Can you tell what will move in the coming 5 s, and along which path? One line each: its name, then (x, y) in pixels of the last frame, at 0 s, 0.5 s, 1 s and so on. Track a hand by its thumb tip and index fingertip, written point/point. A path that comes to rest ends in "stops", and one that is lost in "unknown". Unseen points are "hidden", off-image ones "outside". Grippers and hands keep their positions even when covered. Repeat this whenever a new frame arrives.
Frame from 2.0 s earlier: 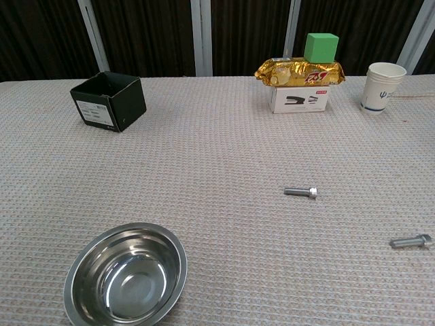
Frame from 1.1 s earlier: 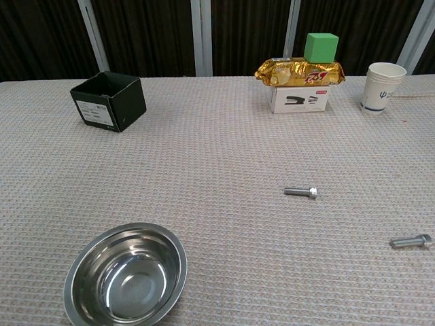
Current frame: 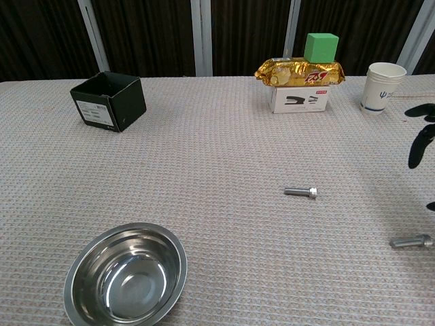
silver bolt: (411, 242) (411, 242) (411, 242) (411, 242) (412, 242) (410, 241) (410, 241) (411, 240) (414, 232) (420, 219) (427, 208)
robot hand: (428, 206)/(412, 167) (419, 233)/(406, 196) (412, 251)/(400, 216) (410, 251)/(403, 221) (398, 248)/(396, 226) (395, 247)/(392, 229) (393, 247)/(393, 234) (394, 246)/(394, 235) (403, 234)/(403, 222) (414, 219)/(416, 208) (423, 205)/(426, 196)

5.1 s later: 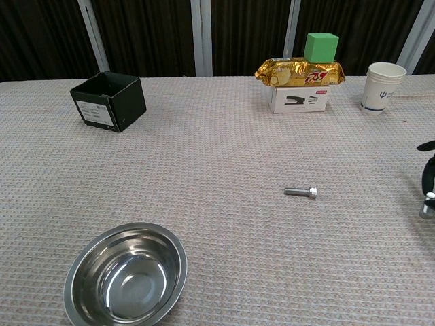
silver bolt: (428, 206) (434, 204) (434, 211) (434, 210) (434, 211) (434, 211) (434, 211) hidden hidden hidden hidden
robot hand: (425, 202)/(428, 194) (433, 200)/(434, 191) (434, 206)/(434, 197) (434, 208)/(434, 198) (434, 207)/(426, 188) (391, 190)/(376, 163) (317, 170)/(308, 145) (305, 187)/(300, 166) (302, 200)/(298, 183) (296, 203)/(295, 191) (293, 204)/(293, 196)

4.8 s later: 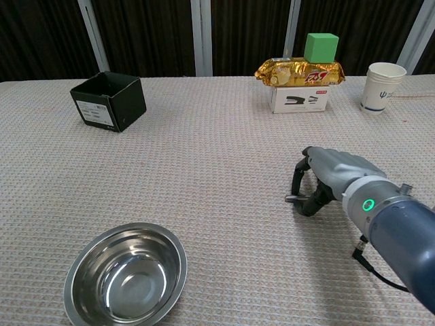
silver bolt: (302, 199) (301, 200) (302, 201) (305, 203) (305, 200) (310, 190) (311, 187) (313, 185) stops
robot hand: (295, 203)/(295, 195) (290, 205)/(290, 197) (289, 206)/(290, 198) (292, 206)/(294, 198) (293, 202)/(293, 194) (302, 189)/(302, 181) (306, 182)/(307, 175) (311, 179)/(312, 173) (314, 179)/(315, 172) (316, 178)/(313, 165) (335, 159)/(330, 134)

